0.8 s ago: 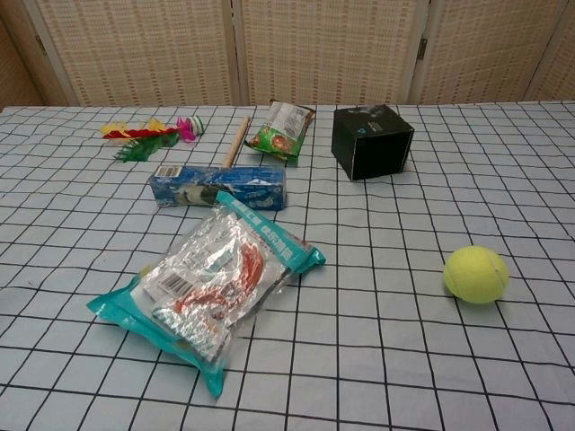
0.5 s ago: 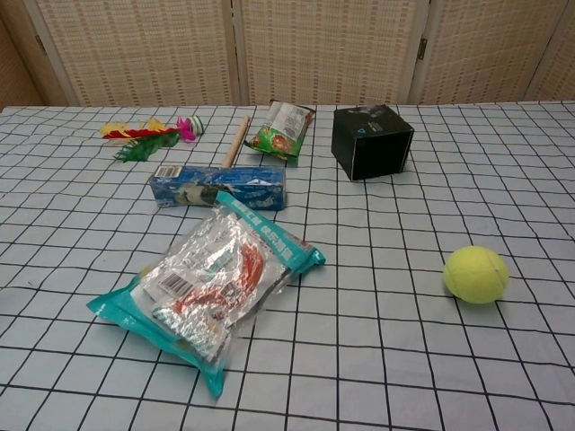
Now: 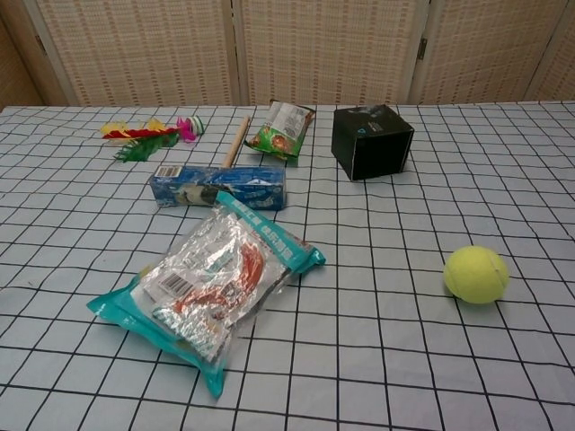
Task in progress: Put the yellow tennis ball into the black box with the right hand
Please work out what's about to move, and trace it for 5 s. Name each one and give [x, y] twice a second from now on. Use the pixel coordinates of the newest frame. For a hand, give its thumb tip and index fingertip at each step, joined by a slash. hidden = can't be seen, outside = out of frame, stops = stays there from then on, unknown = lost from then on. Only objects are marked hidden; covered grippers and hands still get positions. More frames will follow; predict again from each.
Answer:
yellow tennis ball: [475, 275] [475, 275] [475, 275] [475, 275] [467, 270] [449, 259] [434, 249] [427, 238] [411, 223] [399, 218] [397, 213]
right robot hand: outside outside [573, 304]/[568, 307] [556, 308]/[544, 316] [528, 303]/[512, 314] [504, 293]/[491, 304] [479, 285]/[467, 296] [457, 272]/[445, 283] [449, 258]/[437, 270] [432, 254]/[421, 267] [408, 252]/[397, 265]

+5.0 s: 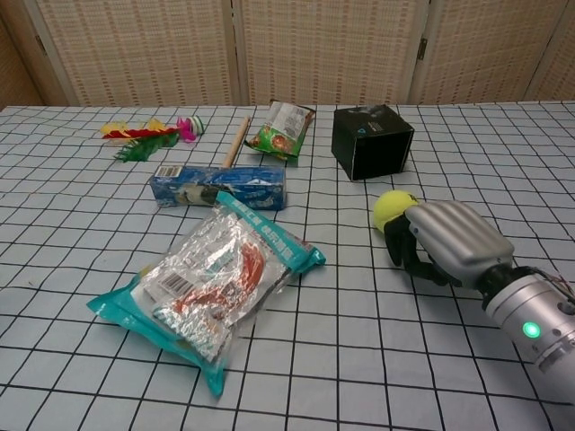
yellow tennis ball: [397, 213] [387, 194] [380, 182] [375, 174] [370, 170] [365, 161] [366, 153] [371, 151] stops
right robot hand: [408, 252]/[397, 265] [401, 227]/[391, 240] [398, 209]/[390, 221] [397, 195]/[390, 205] [395, 188]/[381, 193] [388, 186]/[368, 169] [383, 184]/[363, 152] [389, 180]/[368, 144] [396, 179]/[375, 142] [451, 166]/[427, 127] outside

